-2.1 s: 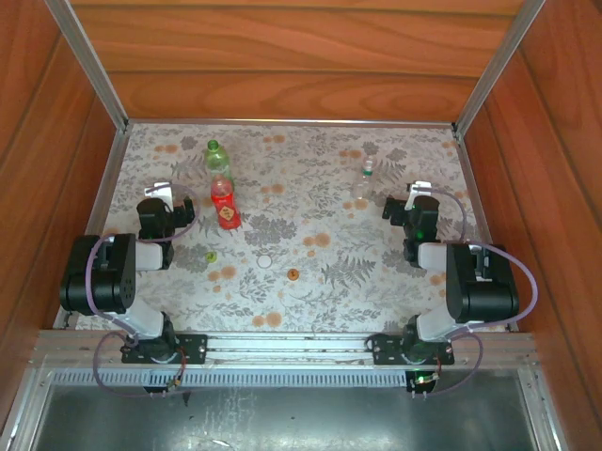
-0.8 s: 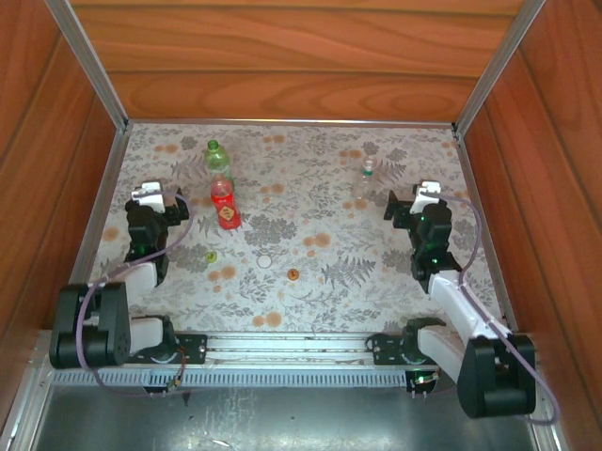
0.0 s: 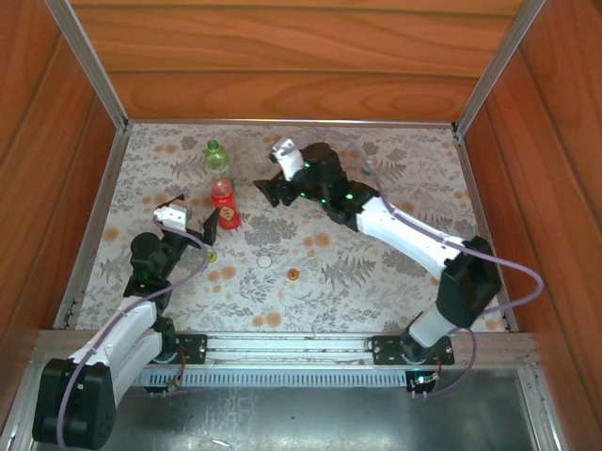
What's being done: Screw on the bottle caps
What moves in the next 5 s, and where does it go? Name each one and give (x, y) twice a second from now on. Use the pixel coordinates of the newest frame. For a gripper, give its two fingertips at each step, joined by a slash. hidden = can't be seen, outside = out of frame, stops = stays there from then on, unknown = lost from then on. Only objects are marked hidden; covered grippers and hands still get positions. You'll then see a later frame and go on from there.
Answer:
red-labelled plastic bottle: (225, 204) (225, 204) (225, 204) (232, 205) (269, 203) (279, 207) (279, 210) (278, 211) (279, 211) (280, 212) (281, 217)
robot's left gripper: (184, 196)/(218, 209) (193, 201)/(224, 215) (194, 201)/(225, 215) (204, 203)/(233, 219) (237, 195)/(261, 216) (268, 193)/(285, 217) (283, 192)/(292, 216) (280, 193)/(289, 216) (279, 192)/(286, 209) (280, 194)/(286, 210) (281, 199)/(287, 215)
robot's right gripper: (256, 183)/(279, 162) (207, 182)/(225, 161) (210, 181)/(217, 174) (216, 182)/(222, 175) (263, 182)/(270, 175) (273, 182)/(279, 176) (270, 189)/(274, 182) (270, 189)/(274, 181) (270, 189)/(274, 182) (283, 206)/(298, 185) (297, 265)/(313, 246)

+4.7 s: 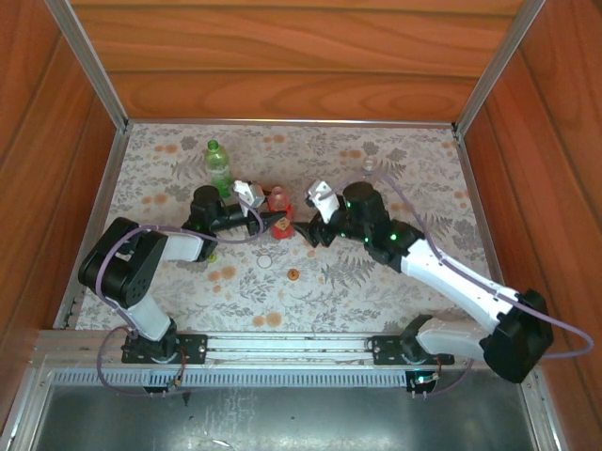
orange bottle cap: (293, 274) (293, 274) (293, 274) (292, 274) (293, 265) (292, 242) (287, 215) (283, 196) hidden hidden (277, 199)
robot's right gripper: (291, 225)/(308, 203) (295, 276)/(310, 257) (290, 282)/(301, 269) (288, 280)/(296, 271) (291, 274)/(297, 266) (290, 246)/(298, 239) (284, 218)/(293, 210) (278, 201)/(287, 193) (274, 206)/(282, 198) (273, 206)/(281, 198) (271, 213)/(286, 198)

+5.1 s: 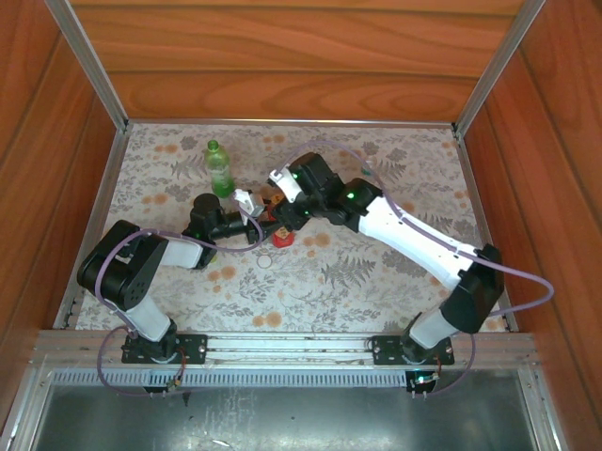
red-labelled plastic bottle: (280, 223) (284, 227) (289, 231) stops
orange bottle cap: (277, 199) (281, 201) (288, 206) (288, 205) (290, 205) (290, 204) (293, 213) (296, 220) stops
robot's left gripper: (281, 205)/(287, 222) (285, 209)/(290, 226) (291, 213)/(295, 230) (291, 213)/(295, 229) (291, 213)/(295, 229) (291, 210)/(296, 226) (292, 215)/(296, 234) stops
robot's right gripper: (273, 215)/(290, 197) (289, 201)/(307, 192) (292, 199)/(301, 195) (288, 201)/(293, 199) (291, 204)/(294, 203) (296, 218)/(300, 216) (308, 235)/(316, 211) (304, 236)/(304, 215) (297, 231)/(296, 215) (296, 231)/(295, 218) (297, 233)/(296, 213)

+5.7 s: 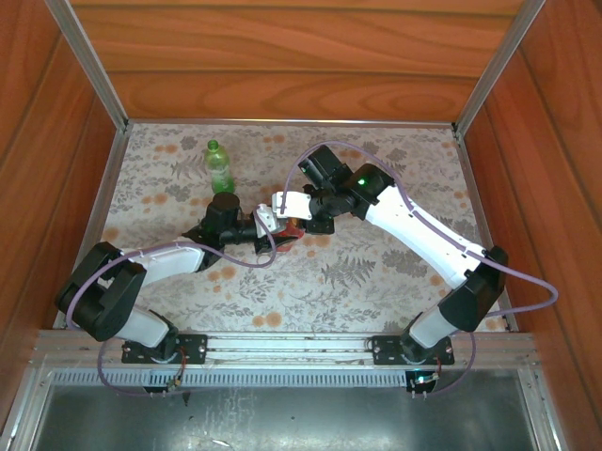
orange bottle cap: (295, 219) hidden hidden hidden hidden hidden hidden hidden (293, 210) (298, 206) (303, 202)
robot's left gripper: (293, 219)/(297, 237) (293, 218)/(297, 236) (291, 212)/(296, 229) (291, 212)/(296, 229) (290, 211)/(296, 229) (290, 211)/(296, 229) (290, 211)/(296, 228) (289, 210)/(295, 228) (291, 215)/(295, 232) (301, 213)/(304, 228) (302, 211)/(306, 227)
robot's right gripper: (298, 228)/(298, 215) (298, 226)/(298, 215) (294, 216)/(299, 207) (293, 215)/(301, 210) (292, 213)/(301, 209) (292, 213)/(301, 210) (291, 214)/(299, 209) (291, 224)/(311, 212) (305, 231)/(321, 214) (307, 221)/(319, 204) (303, 216)/(317, 202)

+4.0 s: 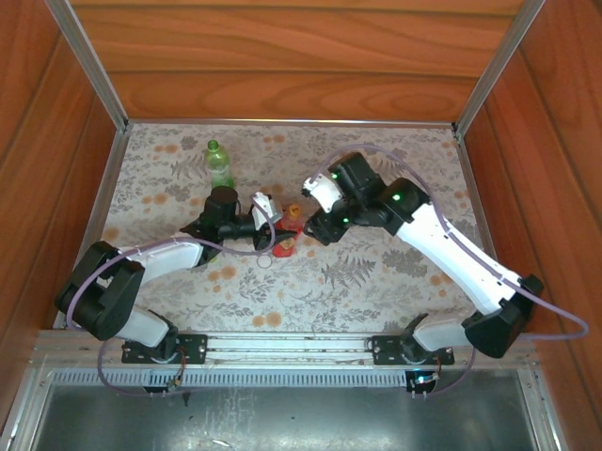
red-labelled plastic bottle: (288, 233) (292, 232) (296, 231) (298, 230) (298, 230) (299, 230) (299, 229) (299, 228) (298, 229) stops
orange bottle cap: (293, 210) (298, 206) (303, 202) (305, 201) (305, 201) (305, 201) (305, 200) (305, 201) (303, 203) (300, 205) (297, 207)
robot's left gripper: (291, 215)/(295, 232) (301, 213)/(304, 228) (302, 211)/(306, 227) (302, 211)/(306, 228) (302, 211)/(306, 228) (302, 211)/(306, 228) (302, 210)/(306, 228) (303, 210)/(306, 228) (300, 212)/(305, 233) stops
robot's right gripper: (305, 231)/(321, 214) (307, 220)/(319, 203) (302, 216)/(317, 202) (296, 214)/(306, 205) (297, 211)/(304, 204) (295, 217)/(308, 203) (304, 198)/(316, 191) (301, 199)/(311, 196) (302, 201)/(309, 199) (298, 203)/(305, 201) (295, 206)/(302, 204)

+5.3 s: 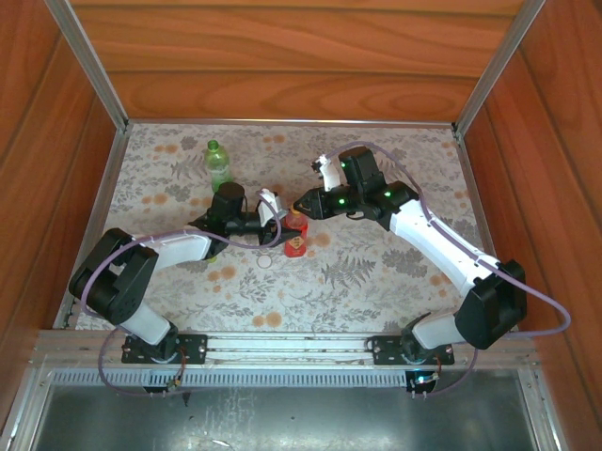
orange bottle cap: (295, 209) (296, 209) (296, 210) (296, 210) (296, 209) (296, 210) (296, 216) (294, 221) (294, 221) (294, 221) (296, 215)
robot's left gripper: (297, 215)/(301, 232) (297, 215)/(301, 232) (297, 215)/(301, 232) (297, 216)/(301, 233) (298, 216)/(301, 233) (298, 215)/(302, 231) (298, 218)/(301, 236) (299, 227)/(299, 246) (299, 227)/(299, 246) (299, 227)/(299, 246) (298, 222)/(300, 240)
robot's right gripper: (295, 207)/(303, 205) (296, 203)/(303, 201) (297, 204)/(301, 203) (298, 204)/(301, 203) (297, 206)/(300, 205) (301, 218)/(303, 217) (303, 234)/(311, 219) (294, 227)/(293, 210) (293, 229)/(292, 216) (293, 229)/(292, 217) (294, 224)/(295, 214)

